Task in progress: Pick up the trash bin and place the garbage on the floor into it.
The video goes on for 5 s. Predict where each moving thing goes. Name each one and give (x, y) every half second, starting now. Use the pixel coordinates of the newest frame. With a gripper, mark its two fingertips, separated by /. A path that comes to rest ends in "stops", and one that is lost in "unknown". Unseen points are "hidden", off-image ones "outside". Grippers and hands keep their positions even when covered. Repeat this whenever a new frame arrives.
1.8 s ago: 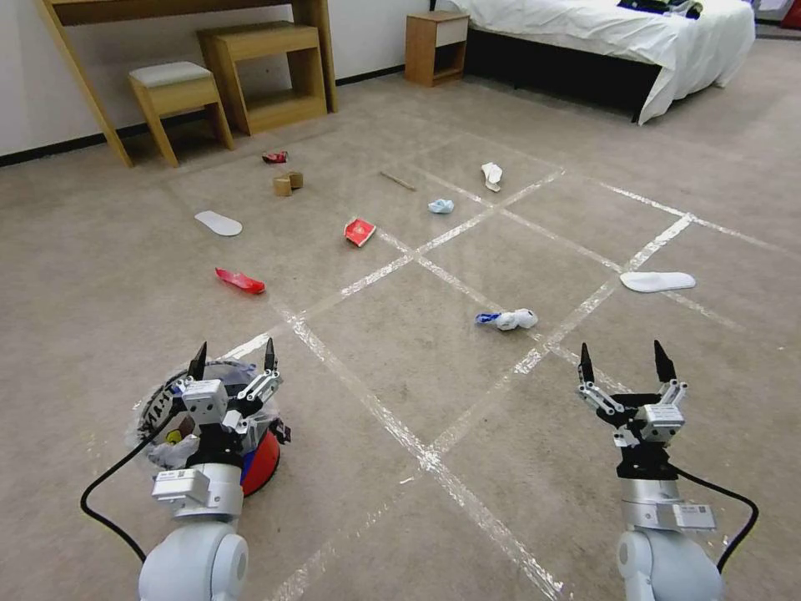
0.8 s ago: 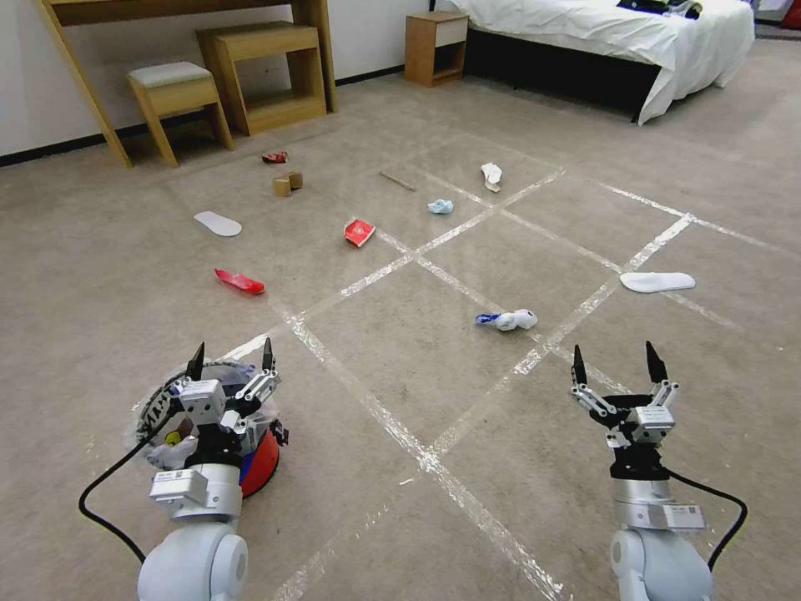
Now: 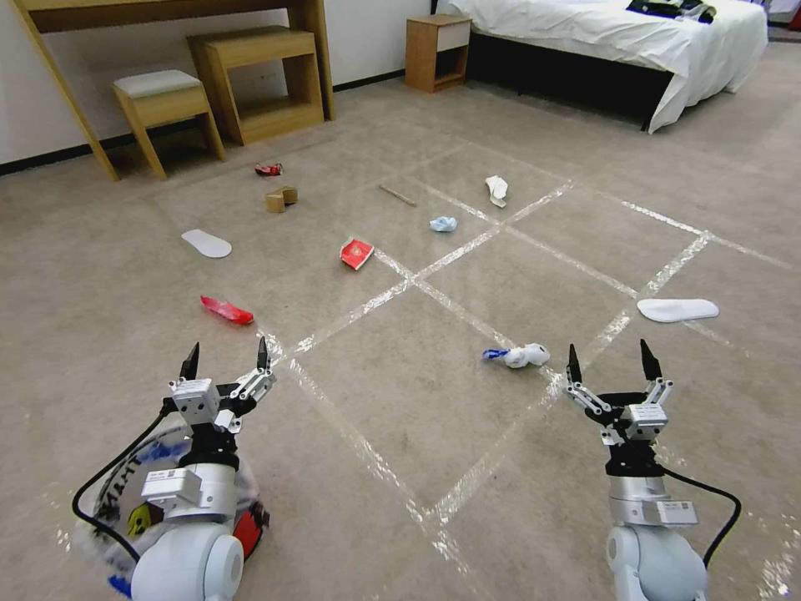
robot's left gripper: (199, 350)/(265, 343) (191, 353)/(258, 344) (118, 387)/(195, 369) (73, 435)/(152, 408) (67, 450)/(141, 419) (94, 478)/(162, 447) (89, 499)/(159, 468) (61, 512)/(135, 476) (77, 519)/(145, 482) (76, 520)/(145, 482) (60, 531)/(132, 491)

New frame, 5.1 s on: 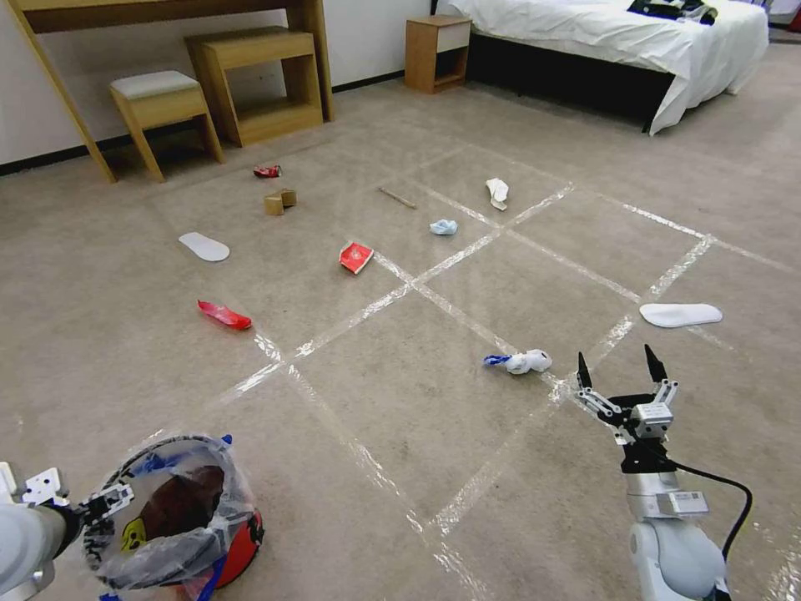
red trash bin with plastic liner: (173, 517) (174, 517) (176, 516) (187, 513) (200, 505) (211, 496) (213, 484) (201, 469) (191, 455) (193, 455) (215, 458)
robot's left gripper: (61, 535)/(132, 494) (81, 540)/(147, 500) (85, 547)/(143, 510) (118, 538)/(138, 525) (139, 535)/(139, 535) (147, 529)/(147, 529) (159, 506)/(159, 506) (140, 483)/(141, 482) (129, 475)/(129, 475) (131, 480)/(131, 480) (164, 476)/(164, 476)
robot's right gripper: (648, 349)/(582, 356) (653, 351)/(586, 357) (650, 350)/(584, 356) (652, 349)/(585, 355) (650, 347)/(584, 352) (647, 350)/(582, 355) (648, 350)/(583, 355) (650, 349)/(584, 354) (657, 347)/(588, 352) (655, 345)/(586, 350) (669, 342)/(596, 345)

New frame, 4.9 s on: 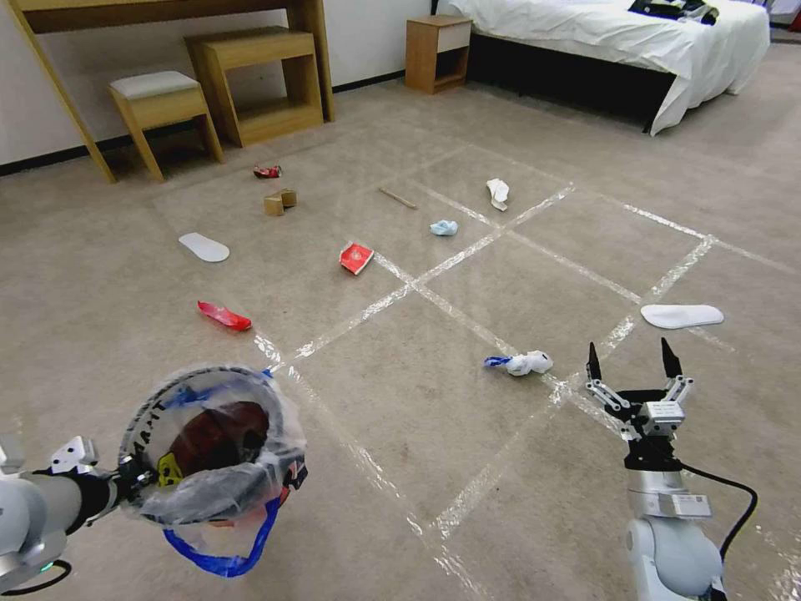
red trash bin with plastic liner: (213, 458) (224, 456) (236, 453) (243, 451) (243, 450) (238, 449) (235, 448) (234, 449) (232, 454) (229, 459) (228, 462)
crumpled white and blue plastic bag: (523, 363) (527, 376) (530, 388) (539, 417) (553, 465) (561, 489) stops
robot's left gripper: (157, 476)/(157, 476) (183, 476)/(183, 476) (187, 471)/(187, 471) (194, 469)/(194, 468) (190, 468)/(191, 467) (183, 466)/(183, 466) (184, 467)/(184, 467) (180, 466)/(180, 466) (179, 471)/(179, 470) (175, 477)/(175, 477) (172, 481)/(172, 481)
robot's right gripper: (665, 342)/(593, 346) (677, 343)/(603, 345) (678, 343)/(604, 345) (676, 343)/(603, 345) (673, 342)/(600, 343) (668, 341)/(596, 343) (667, 339)/(595, 341) (621, 334)/(573, 371) (594, 388)/(583, 442) (610, 431)/(615, 491) (593, 452)/(606, 513)

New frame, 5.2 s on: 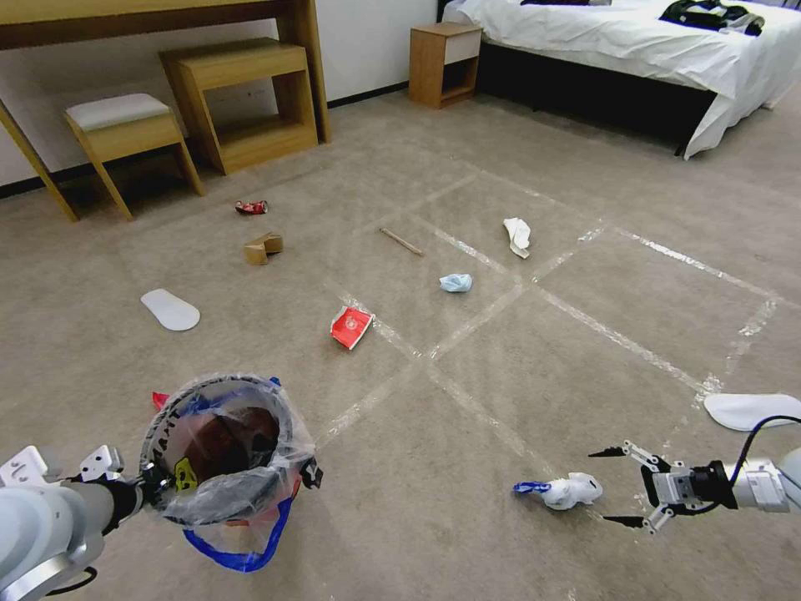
robot's right gripper: (593, 457)/(608, 519) (599, 458)/(609, 517) (591, 460)/(596, 516) (589, 473)/(592, 526) (598, 474)/(599, 525) (595, 467)/(593, 515) (580, 462)/(576, 508) (581, 470)/(576, 516) (580, 476)/(574, 522) (574, 468)/(567, 512) (576, 467)/(567, 510)

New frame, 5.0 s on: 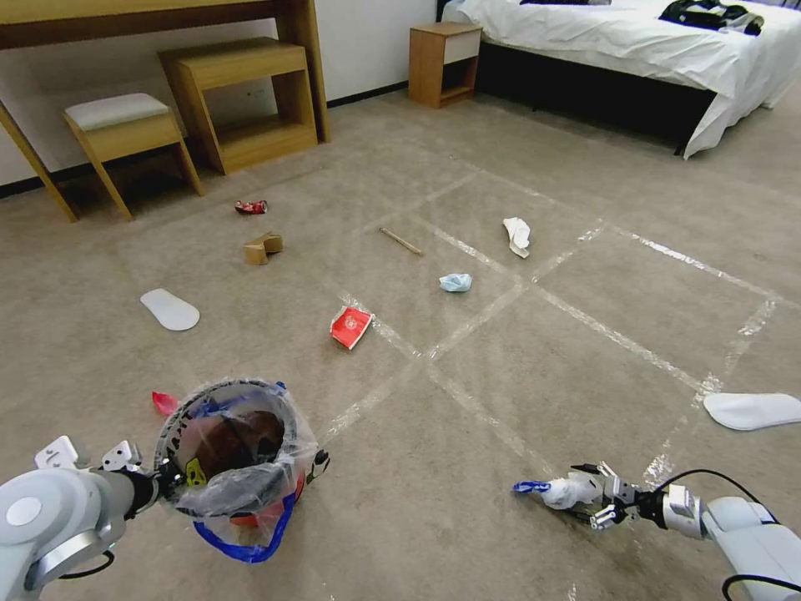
red trash bin with plastic liner: (238, 460) (237, 461) (238, 458) (237, 456) (237, 454) (237, 450) (237, 446) stops
crumpled white and blue plastic bag: (562, 491) (559, 490) (557, 490) (548, 480) (539, 470) (548, 400) (534, 333) (414, 339) (294, 345) (189, 357) (162, 384)
robot's left gripper: (185, 478)/(185, 478) (183, 478)/(184, 478) (185, 477)/(185, 477) (185, 476)/(185, 476) (187, 473)/(187, 473) (183, 464)/(184, 463) (186, 460)/(186, 459) (191, 454)/(191, 453) stops
robot's right gripper: (576, 467)/(567, 510) (573, 464)/(563, 505) (571, 467)/(558, 505) (559, 474)/(553, 493) (549, 475)/(549, 475) (551, 421)/(551, 421) (566, 314)/(566, 315) (486, 246)/(485, 246) (325, 302)/(325, 303) (215, 353)/(215, 353) (188, 373)/(188, 374)

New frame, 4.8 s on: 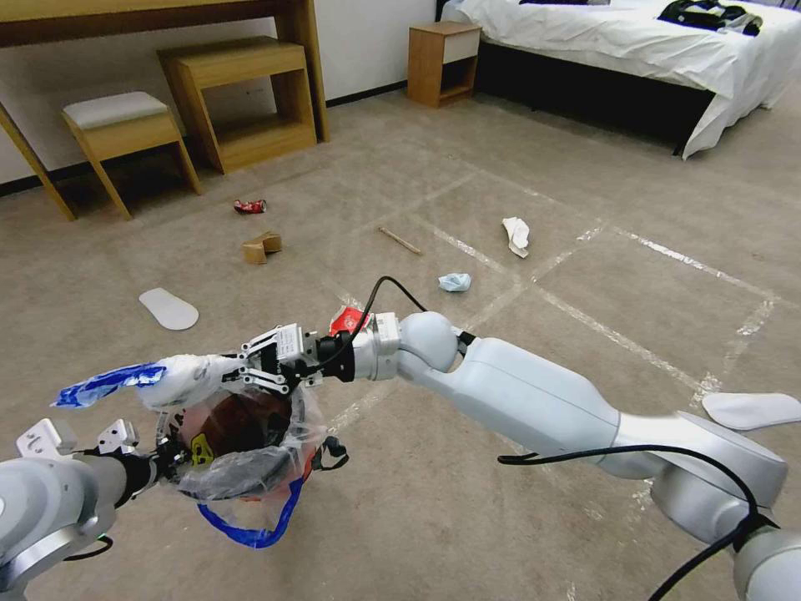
crumpled white and blue plastic bag: (160, 382) (165, 388) (170, 395) (168, 410) (164, 424) (185, 418) (205, 412) (248, 430) (256, 434) stops
robot's right gripper: (193, 373)/(193, 374) (187, 377)/(187, 377) (201, 385)/(201, 385) (200, 398)/(200, 399) (193, 390)/(191, 430) (208, 370)/(205, 440) (225, 362)/(220, 427) (236, 346)/(228, 406) (236, 351)/(229, 411) (269, 224)/(247, 284) (494, 184)/(448, 213)

